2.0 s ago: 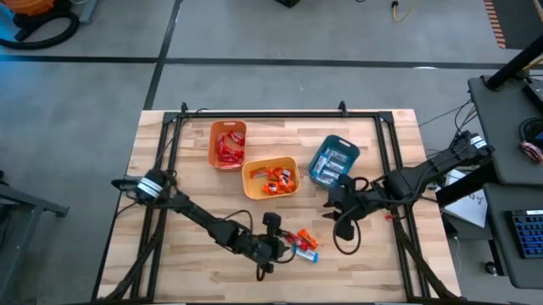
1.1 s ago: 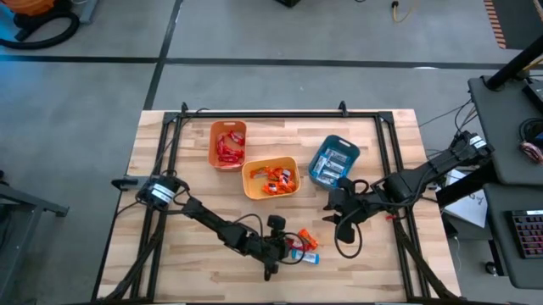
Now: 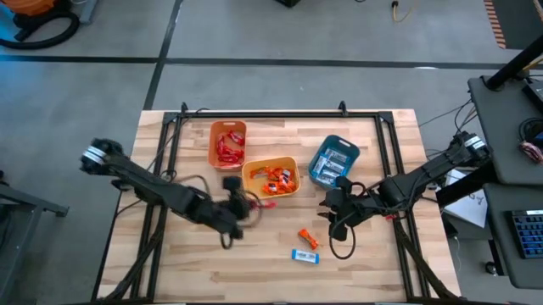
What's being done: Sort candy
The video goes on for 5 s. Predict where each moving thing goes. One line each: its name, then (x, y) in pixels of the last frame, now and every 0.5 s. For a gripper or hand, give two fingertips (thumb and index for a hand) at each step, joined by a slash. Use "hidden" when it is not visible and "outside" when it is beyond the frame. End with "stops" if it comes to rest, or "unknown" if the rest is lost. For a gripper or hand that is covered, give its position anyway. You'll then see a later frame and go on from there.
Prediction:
red wrapped candy: (264, 205) (222, 151) (224, 154) (226, 158) stops
orange wrapped candy: (308, 239) (308, 239) (308, 239) (308, 239) (308, 239) (308, 239) hidden hidden hidden (275, 190) (267, 182)
robot's left gripper: (258, 204)/(258, 205) (223, 157)/(224, 158) (219, 148)/(220, 149) (217, 147)/(222, 150) (233, 163)/(237, 168) (237, 182)/(239, 188) (236, 184)/(239, 190) (238, 187)/(241, 193) (241, 192)/(244, 198) (242, 204)/(245, 210) (242, 208)/(244, 214)
robot's right gripper: (319, 213)/(320, 205) (314, 214)/(315, 207) (313, 214)/(315, 207) (313, 215)/(315, 207) (310, 225)/(312, 218) (310, 235)/(313, 228) (307, 243)/(309, 236) (308, 242)/(309, 238) (306, 238)/(306, 238) (279, 198)/(280, 198) (278, 172)/(278, 172)

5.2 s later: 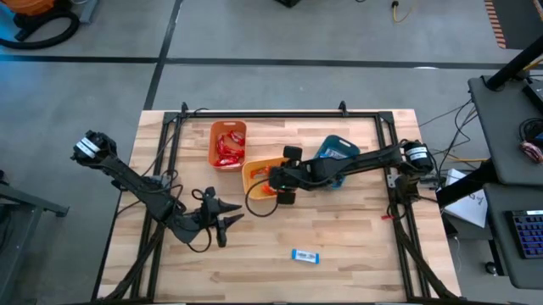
passerby's right hand: outside outside outside (34, 177)/(46, 186) (87, 94)/(95, 98) (129, 28)/(135, 28) outside outside outside outside outside
robot's right gripper: (277, 172)/(278, 170) (280, 182)/(281, 173) (297, 241)/(295, 231) (313, 258)/(313, 245) (312, 261)/(312, 249) (312, 261)/(313, 249) (310, 264)/(311, 252) (312, 262)/(312, 256) (314, 257)/(314, 254) (311, 220)/(312, 217) (323, 169)/(324, 167)

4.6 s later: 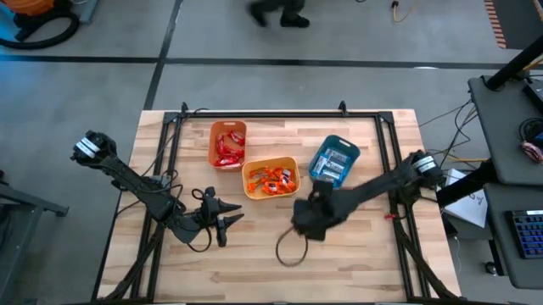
robot's left gripper: (242, 208)/(244, 214) (241, 208)/(244, 214) (241, 207)/(243, 214) (241, 207)/(243, 214) (240, 206)/(242, 213) (230, 203)/(232, 210) (232, 207)/(234, 214) (232, 200)/(231, 208) (217, 186)/(215, 194) (210, 187)/(207, 194) (211, 188)/(209, 195)
robot's right gripper: (312, 211)/(312, 208) (328, 161)/(330, 159) (343, 148)/(345, 147) (345, 151)/(347, 149) (342, 152)/(347, 146) (326, 162)/(329, 155) (325, 175)/(327, 168) (323, 183)/(322, 176) (330, 183)/(329, 174) (337, 184)/(336, 176) (350, 182)/(348, 173)

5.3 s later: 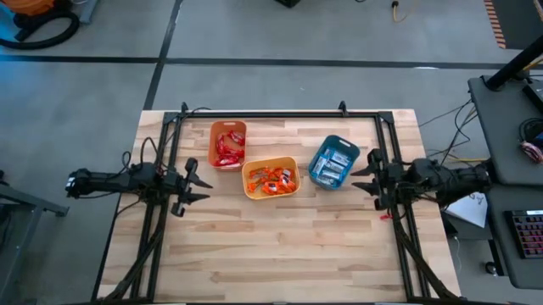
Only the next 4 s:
robot's right gripper: (349, 184)/(348, 177) (343, 188)/(342, 181) (343, 185)/(342, 179) (343, 179)/(343, 173) (343, 183)/(342, 176) (345, 194)/(343, 187) stops

